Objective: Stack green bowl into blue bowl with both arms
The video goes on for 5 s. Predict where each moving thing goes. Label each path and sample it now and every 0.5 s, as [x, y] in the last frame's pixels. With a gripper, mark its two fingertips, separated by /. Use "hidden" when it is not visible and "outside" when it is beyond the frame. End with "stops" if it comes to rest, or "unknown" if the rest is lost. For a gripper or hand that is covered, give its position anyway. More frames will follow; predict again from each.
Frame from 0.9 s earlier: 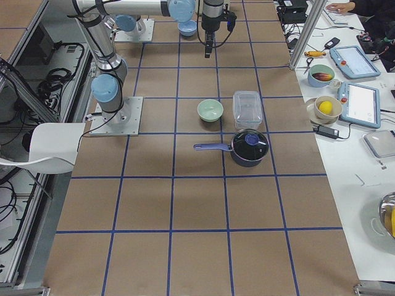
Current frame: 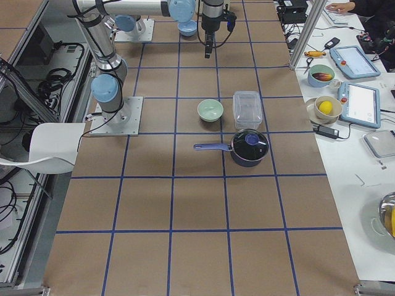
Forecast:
green bowl: [210, 110] [210, 110] [210, 110] [210, 110] [210, 110] [210, 110] [211, 109] [216, 101] [221, 91] [226, 71] [227, 56]
blue bowl: [188, 28] hidden hidden hidden [193, 26] [206, 37] [217, 47] hidden hidden hidden [219, 62]
left gripper: outside outside outside outside [193, 34]/[193, 32] [206, 45]/[206, 43] [219, 56]/[219, 54] [220, 60]/[220, 57] [225, 42]/[225, 39] outside outside
right gripper: [207, 58]/[207, 55] [214, 74]/[214, 70] [215, 91]/[215, 87] [216, 108]/[216, 104] [217, 125]/[216, 120] [215, 123]/[214, 120] [214, 120]/[214, 117] [219, 113]/[219, 110] [223, 103]/[223, 100] [227, 82]/[227, 79] [228, 66]/[228, 63]

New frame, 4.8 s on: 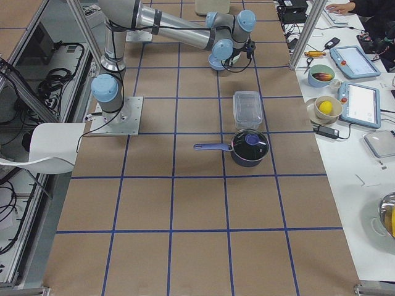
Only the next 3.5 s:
green bowl: [228, 55] [225, 57] [222, 58] stops
right gripper: [229, 65]/[229, 63] [226, 66]/[226, 63] [224, 66]/[224, 64] [222, 67]/[222, 64] [221, 67]/[221, 64] [221, 68]/[221, 65] [216, 62]/[216, 58] [211, 53]/[211, 50]

